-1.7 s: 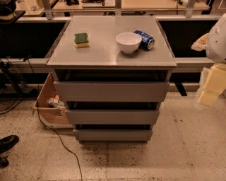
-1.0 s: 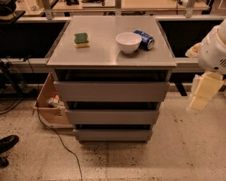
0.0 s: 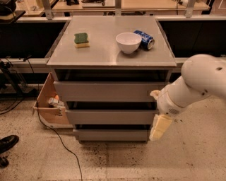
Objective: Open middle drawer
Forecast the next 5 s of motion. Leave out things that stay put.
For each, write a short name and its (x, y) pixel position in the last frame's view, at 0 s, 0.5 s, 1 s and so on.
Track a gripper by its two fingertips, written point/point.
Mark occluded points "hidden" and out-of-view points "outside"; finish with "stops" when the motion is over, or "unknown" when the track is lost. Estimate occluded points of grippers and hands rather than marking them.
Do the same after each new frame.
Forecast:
grey drawer: (112, 114) (112, 114) (112, 114) (112, 114) (112, 114) (112, 114) (112, 114) (112, 114) (112, 114) (112, 115) (112, 121)
robot gripper: (151, 94)/(153, 139) (145, 103)/(146, 146) (141, 108)/(141, 149) (137, 112)/(135, 150) (134, 113)/(130, 148) (131, 113)/(125, 144) (129, 109)/(122, 139) (127, 106)/(120, 134) (125, 107)/(119, 133) (124, 109)/(118, 131) (122, 121)/(119, 134)

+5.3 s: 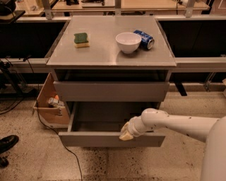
grey drawer: (112, 126) (112, 128) (112, 128) (112, 129) (112, 131) (112, 134) (112, 136) stops
robot gripper: (121, 132)/(120, 138) (123, 132)/(122, 152) (126, 128)/(125, 165) (123, 135)/(122, 162) (121, 141)/(120, 154) (123, 146)/(122, 155) (124, 151)/(124, 156) (122, 147)/(122, 152) (123, 137)/(123, 149) (129, 127)/(128, 143) (140, 123)/(141, 126)

